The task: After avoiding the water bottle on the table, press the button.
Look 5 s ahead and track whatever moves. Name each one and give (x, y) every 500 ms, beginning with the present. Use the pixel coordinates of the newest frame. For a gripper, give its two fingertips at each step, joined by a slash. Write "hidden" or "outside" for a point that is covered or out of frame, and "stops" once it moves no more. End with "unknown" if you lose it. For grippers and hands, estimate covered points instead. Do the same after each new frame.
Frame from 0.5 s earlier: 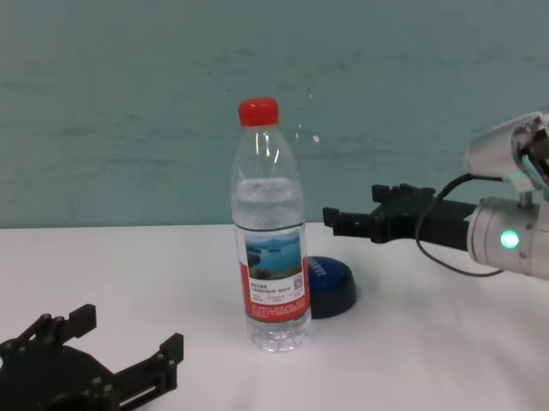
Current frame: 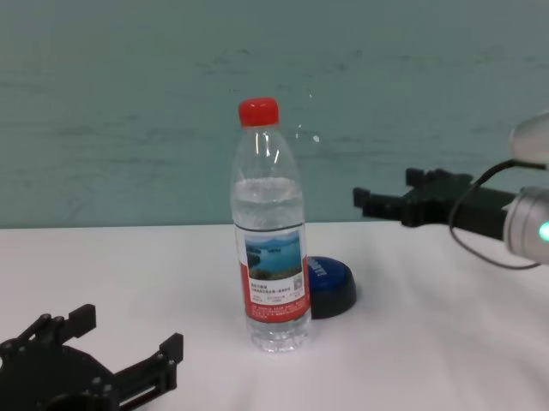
robot's right gripper: (349, 176)/(400, 160) (393, 159)/(446, 144) (443, 173)/(500, 156) (467, 192)/(528, 179) (455, 208)/(518, 195) (415, 238)/(478, 222) (391, 251)/(454, 231) (396, 250)/(459, 230) (414, 253)/(477, 234) (428, 259)/(491, 243) (429, 269)/(493, 254)

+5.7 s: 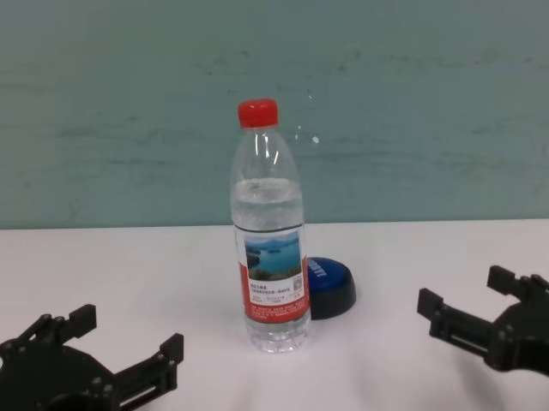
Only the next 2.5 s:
robot's right gripper: (418, 275)/(484, 257) (418, 266)/(483, 249) stops

